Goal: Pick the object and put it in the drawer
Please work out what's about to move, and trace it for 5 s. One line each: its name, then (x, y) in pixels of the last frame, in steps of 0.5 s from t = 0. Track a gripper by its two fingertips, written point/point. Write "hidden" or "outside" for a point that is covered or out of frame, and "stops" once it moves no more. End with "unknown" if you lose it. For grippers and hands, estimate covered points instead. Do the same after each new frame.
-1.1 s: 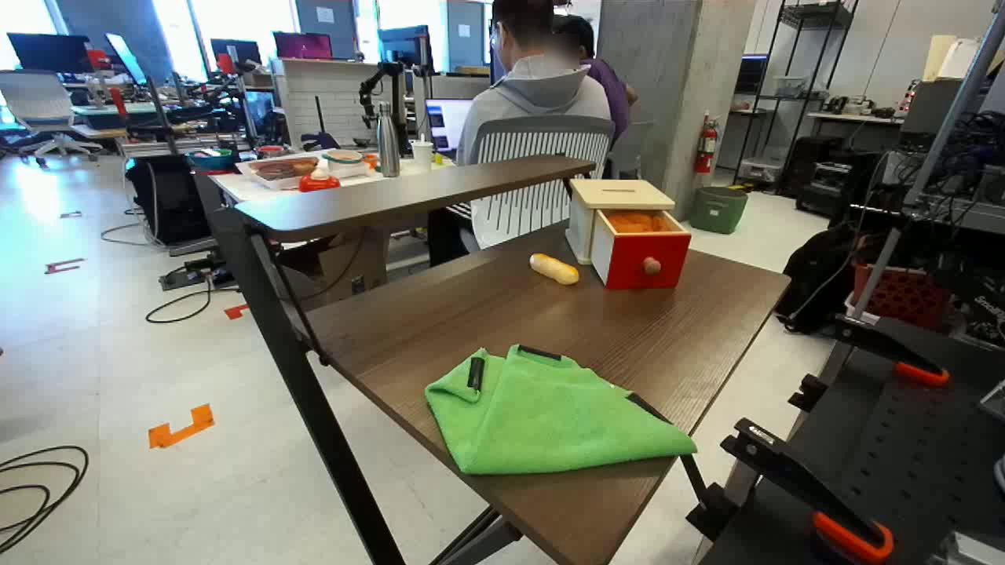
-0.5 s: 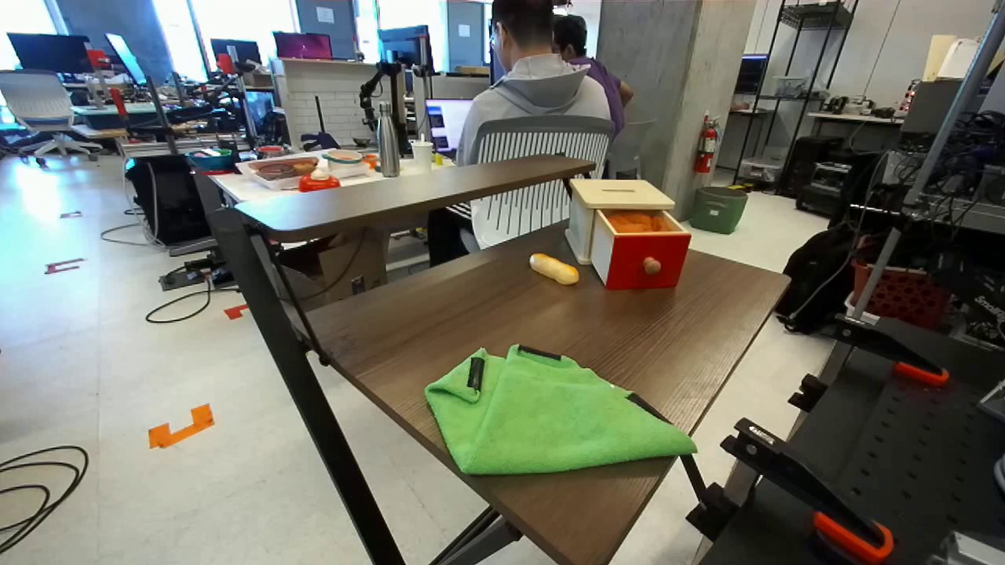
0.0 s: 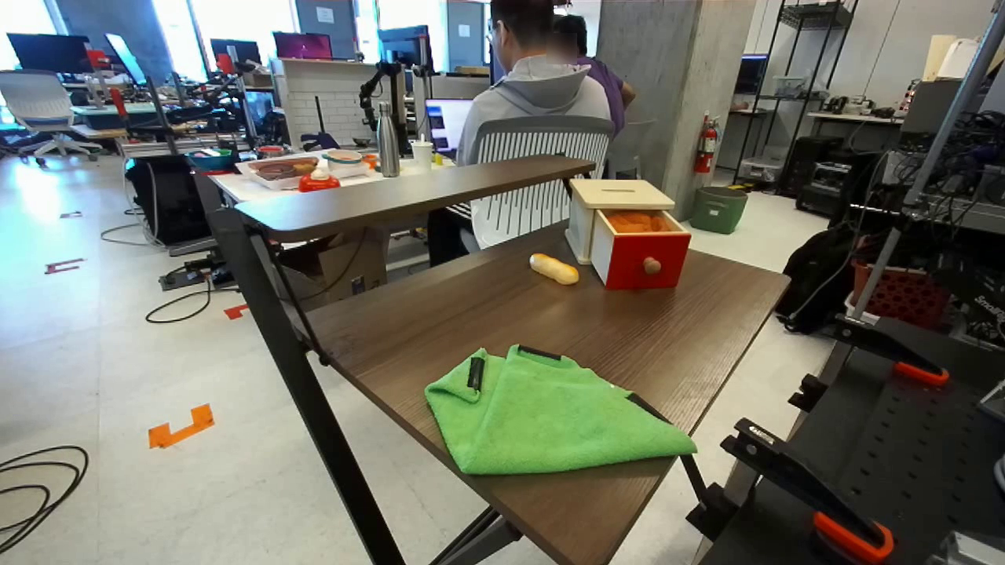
toy bread roll: (553, 268) (553, 268) (553, 268) (553, 268) (553, 268) (553, 268) (553, 268) (553, 268) (553, 268) (548, 270) (528, 265)
gripper: outside (637, 38)/(546, 3) (596, 129)/(520, 117) (588, 182)/(521, 180) (597, 203)/(538, 210) (597, 223)/(543, 233) (588, 242)/(538, 255) (575, 250)/(527, 262) (569, 261)/(522, 275) (555, 266)/(530, 274) (531, 261)/(512, 267)

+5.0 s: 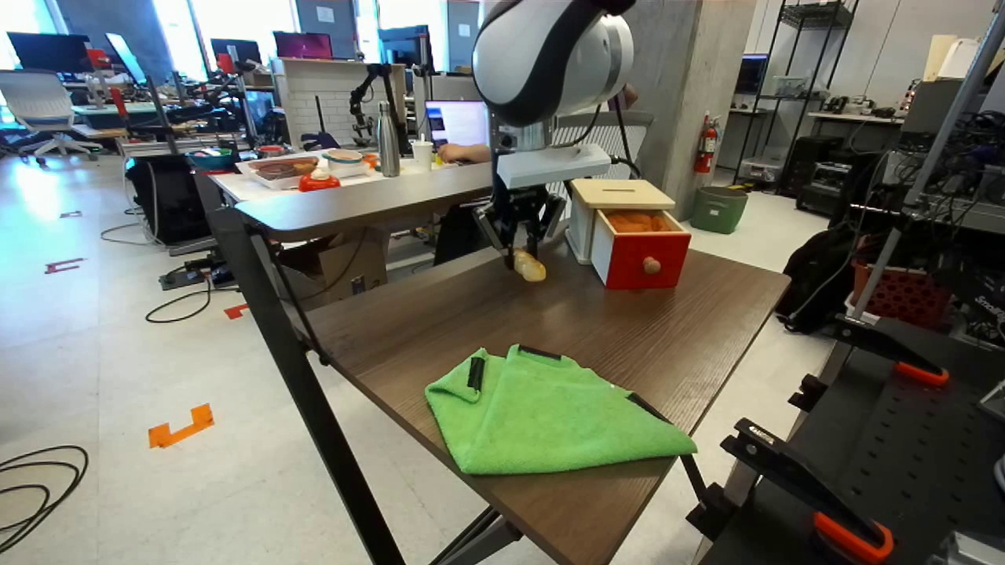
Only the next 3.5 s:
toy bread roll: (528, 265) (538, 209) (614, 166) (641, 178) (650, 199) (649, 211) (647, 216) (645, 221)
gripper: (531, 261)/(512, 267) (541, 209)/(518, 211) (623, 171)/(599, 168) (653, 183)/(630, 179) (664, 204)/(641, 200) (662, 216)/(639, 211) (662, 219)/(631, 212) (678, 213)/(621, 202)

